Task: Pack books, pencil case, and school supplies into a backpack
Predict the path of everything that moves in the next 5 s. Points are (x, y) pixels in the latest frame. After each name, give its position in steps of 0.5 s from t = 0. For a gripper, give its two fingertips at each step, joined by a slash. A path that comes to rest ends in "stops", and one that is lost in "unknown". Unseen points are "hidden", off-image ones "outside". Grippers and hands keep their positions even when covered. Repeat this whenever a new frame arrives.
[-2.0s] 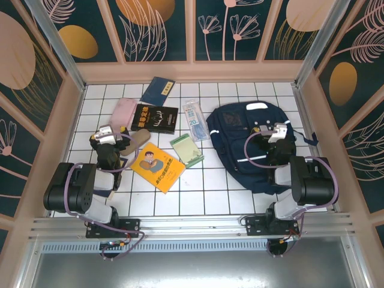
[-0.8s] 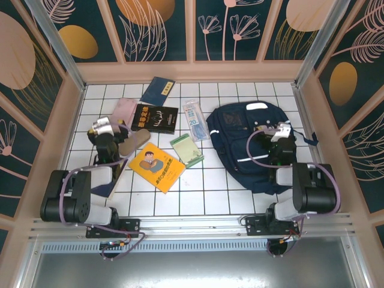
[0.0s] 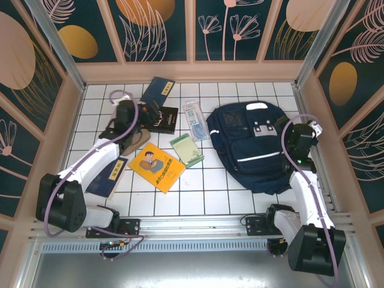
navy backpack: (252, 146) (252, 146) (255, 144) (255, 137) (249, 131) (242, 129) (234, 127) stops
green notepad: (187, 151) (187, 151) (187, 151) (187, 151) (187, 151) (183, 149) (179, 147) stops
clear ruler set pouch: (196, 121) (196, 121) (196, 121) (196, 121) (195, 121) hidden hidden (186, 110) stops
left gripper: (153, 103)/(158, 118) (205, 123)/(207, 133) (230, 122)/(231, 129) (229, 111)/(230, 117) (211, 113)/(213, 121) (201, 115)/(202, 122) (193, 117)/(193, 123) (196, 118)/(194, 127) (223, 146)/(219, 155) (237, 166)/(230, 176) (244, 163)/(239, 174)
right gripper: (275, 125)/(287, 116) (264, 145)/(273, 137) (248, 151)/(255, 143) (229, 147)/(235, 139) (225, 132)/(231, 125) (231, 132)/(236, 124) (239, 135)/(245, 126) (246, 145)/(251, 137) (254, 151)/(260, 145) (255, 154)/(262, 147) (254, 156)/(261, 150)

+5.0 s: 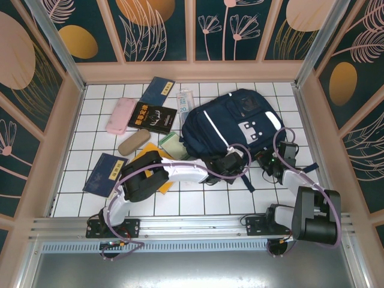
navy backpack: (233, 127) (236, 122) (238, 120) (238, 120) (238, 120) (238, 119) (238, 119) (238, 119) (238, 119) (240, 120) (241, 122)
clear ruler set pouch: (187, 110) (186, 107) (187, 102) stops
left gripper: (244, 163)/(239, 174) (244, 154)/(241, 160) (239, 150)/(237, 154) (239, 151)/(238, 154) (247, 152)/(245, 155) (251, 149)/(249, 152) (245, 151)/(243, 155) (230, 151)/(228, 153) (215, 149)/(213, 151) (226, 153)/(224, 155) (238, 157)/(236, 159)
right gripper: (254, 156)/(261, 150) (257, 150)/(262, 145) (254, 148)/(258, 145) (254, 146)/(256, 144) (254, 146)/(257, 143) (255, 146)/(257, 143) (254, 146)/(257, 143) (256, 146)/(258, 144) (257, 143)/(260, 141) (255, 137)/(259, 132) (252, 131)/(259, 124)

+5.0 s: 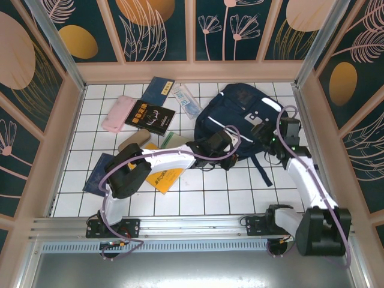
left gripper: (238, 157)/(236, 159) (238, 157)/(236, 159) (238, 157)/(236, 160) (232, 155)/(231, 157) (218, 148)/(217, 151) (227, 152)/(225, 154) (237, 156)/(235, 158) (239, 156)/(237, 158) (233, 150)/(231, 153) (223, 141)/(221, 143) (215, 131)/(214, 134)
right gripper: (252, 131)/(259, 124) (249, 140)/(255, 134) (246, 149)/(252, 144) (250, 150)/(253, 146) (257, 145)/(260, 142) (267, 127)/(269, 123) (264, 128)/(267, 124) (252, 148)/(256, 144) (251, 156)/(255, 152) (257, 155)/(260, 152) (256, 155)/(259, 152)

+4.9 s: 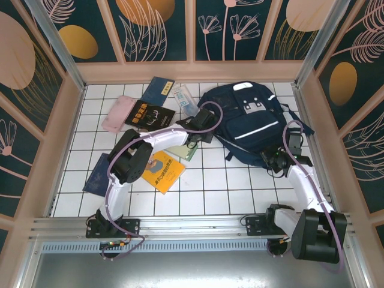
left gripper: (215, 133)/(213, 136) (217, 124)/(216, 126) (217, 115)/(216, 118) (214, 105)/(213, 112) (191, 102)/(191, 115) (170, 120)/(170, 132) (159, 147)/(158, 156) (151, 169)/(149, 175) (153, 169)/(151, 175) (153, 167)/(152, 173) (153, 165)/(152, 171)
right gripper: (262, 154)/(264, 152) (235, 157)/(238, 154) (215, 154)/(218, 151) (205, 145)/(208, 140) (199, 136)/(203, 128) (188, 139)/(192, 131) (174, 151)/(175, 145) (163, 160)/(162, 155) (164, 159)/(163, 154) (166, 158)/(165, 153) (168, 157)/(168, 152)

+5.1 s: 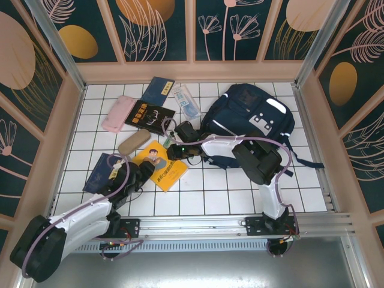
navy backpack: (245, 127) (245, 127) (245, 127) (245, 127) (245, 127) (245, 127) (247, 124) (244, 125) (239, 124) (239, 122) (240, 120)
yellow book: (160, 166) (159, 164) (158, 163) (159, 157) (165, 143) (169, 143) (170, 142) (175, 136) (186, 121) (209, 117) (227, 113)
left gripper: (152, 164)/(152, 170) (153, 163)/(153, 168) (154, 164)/(154, 167) (154, 157)/(154, 161) (160, 144)/(161, 147) (163, 143)/(164, 146) (164, 142)/(166, 146) (170, 136)/(170, 140) (179, 121)/(180, 124) (200, 116)/(201, 119) (219, 112)/(220, 116)
right gripper: (169, 157)/(168, 152) (169, 158)/(168, 153) (169, 158)/(169, 154) (178, 142)/(177, 134) (211, 131)/(209, 122) (216, 144)/(213, 134) (217, 145)/(215, 140) (215, 134)/(214, 131) (226, 115)/(226, 112) (232, 106)/(233, 102) (237, 98)/(238, 94)

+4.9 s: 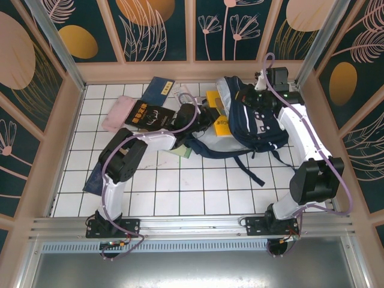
green notepad: (176, 145) (175, 145) (175, 145) (176, 145) (176, 145) (172, 149) (167, 153) (163, 158) (162, 157) (161, 157) (160, 161)
black book with antlers: (150, 118) (150, 118) (150, 118) (150, 118) (150, 118) (150, 118) (149, 118) (149, 118) (149, 118) (150, 120) (151, 127)
left gripper: (217, 112)/(218, 115) (225, 115)/(226, 119) (233, 118)/(235, 123) (230, 109)/(233, 119) (215, 107)/(218, 115) (199, 122)/(201, 129) (182, 138)/(183, 144) (166, 153)/(166, 158) (164, 124)/(163, 130) (165, 122)/(164, 127) (166, 128)/(164, 133)
right gripper: (237, 98)/(238, 94) (237, 97)/(238, 93) (237, 95)/(238, 92) (241, 96)/(242, 92) (240, 106)/(241, 102) (233, 110)/(234, 106) (226, 115)/(226, 110) (218, 119)/(218, 115) (203, 123)/(203, 114) (192, 123)/(192, 114) (182, 121)/(182, 112)

